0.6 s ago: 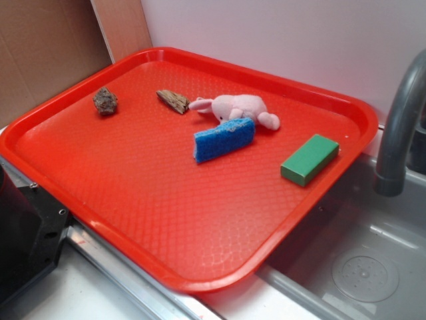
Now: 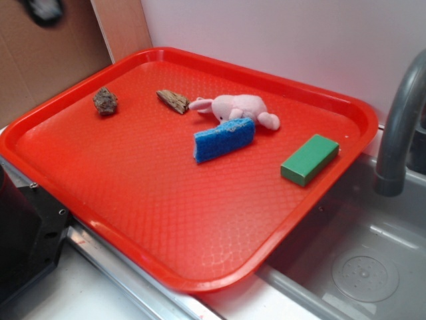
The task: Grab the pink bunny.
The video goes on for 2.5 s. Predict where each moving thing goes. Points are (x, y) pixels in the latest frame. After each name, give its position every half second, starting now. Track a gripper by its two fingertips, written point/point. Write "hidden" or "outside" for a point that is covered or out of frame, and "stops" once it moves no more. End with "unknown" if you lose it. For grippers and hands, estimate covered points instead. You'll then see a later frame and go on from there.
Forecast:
pink plush bunny: (237, 111) (237, 111) (238, 112) (239, 113) (235, 110) (223, 101)
blue sponge: (224, 140) (224, 140) (226, 141) (229, 143) (231, 145) (233, 146)
robot's right gripper: (28, 5)/(51, 21) (166, 57)/(166, 79) (207, 88)/(204, 116) (233, 111)/(223, 142) (249, 116)/(235, 143) (238, 115)/(230, 135)

